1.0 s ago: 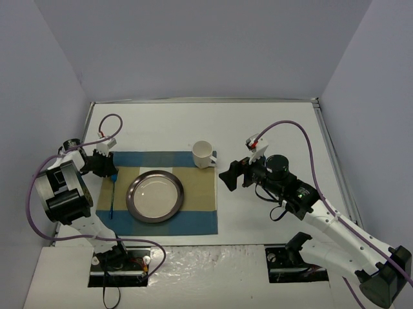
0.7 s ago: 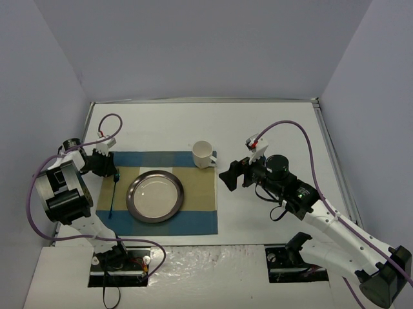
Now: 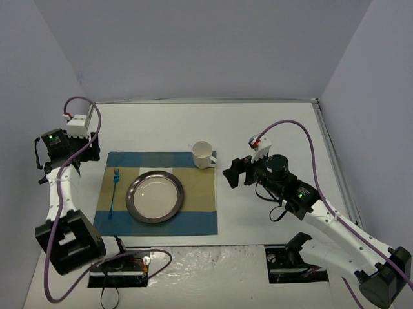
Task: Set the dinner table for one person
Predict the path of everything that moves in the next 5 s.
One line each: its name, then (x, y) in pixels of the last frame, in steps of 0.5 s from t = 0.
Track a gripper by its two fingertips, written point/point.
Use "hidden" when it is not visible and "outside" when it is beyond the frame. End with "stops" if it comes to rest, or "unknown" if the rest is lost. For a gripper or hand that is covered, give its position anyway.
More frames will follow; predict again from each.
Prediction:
blue spoon: hidden hidden (267, 173) (267, 172) (267, 171) (264, 170) (251, 170) (252, 172) stops
robot's left gripper: (84, 147)/(99, 149) (91, 145)/(118, 144) (106, 158)/(131, 157) (105, 161)/(130, 160) (106, 162)/(131, 161) (106, 162)/(131, 161) (107, 163)/(131, 161) (107, 163)/(132, 161) (108, 163)/(133, 162) (102, 165)/(127, 163) (100, 165)/(126, 162)
robot's right gripper: (224, 171)/(243, 162) (243, 162)/(264, 160) (255, 166)/(271, 163) (261, 162)/(272, 159) (265, 160)/(267, 159) (262, 156)/(262, 156) (249, 160)/(249, 160) (250, 162)/(252, 162) (250, 162)/(259, 163) (250, 167)/(257, 167) (250, 167)/(251, 167)

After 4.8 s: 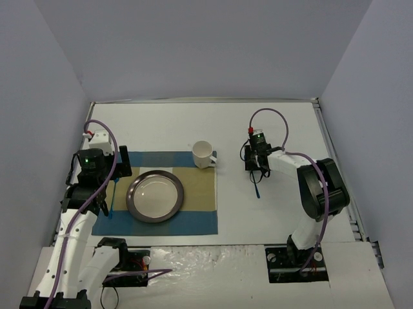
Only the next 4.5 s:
blue spoon: (252, 172) (252, 175) (225, 176) (198, 195) stops
robot's left gripper: (101, 165)/(126, 162) (100, 165)/(125, 162) (97, 165)/(123, 161) (91, 167)/(117, 162) (90, 167)/(117, 161) (90, 167)/(117, 162) (91, 168)/(117, 162) (88, 163)/(116, 158) (64, 180)/(97, 174) (51, 210)/(84, 202)
robot's right gripper: (249, 168)/(254, 167) (251, 168)/(251, 168) (225, 166)/(225, 166) (196, 187)/(196, 187) (197, 189)/(197, 189) (199, 190)/(199, 190) (199, 190)/(201, 190) (193, 172)/(210, 171) (246, 146)/(273, 150) (288, 152)/(316, 159)

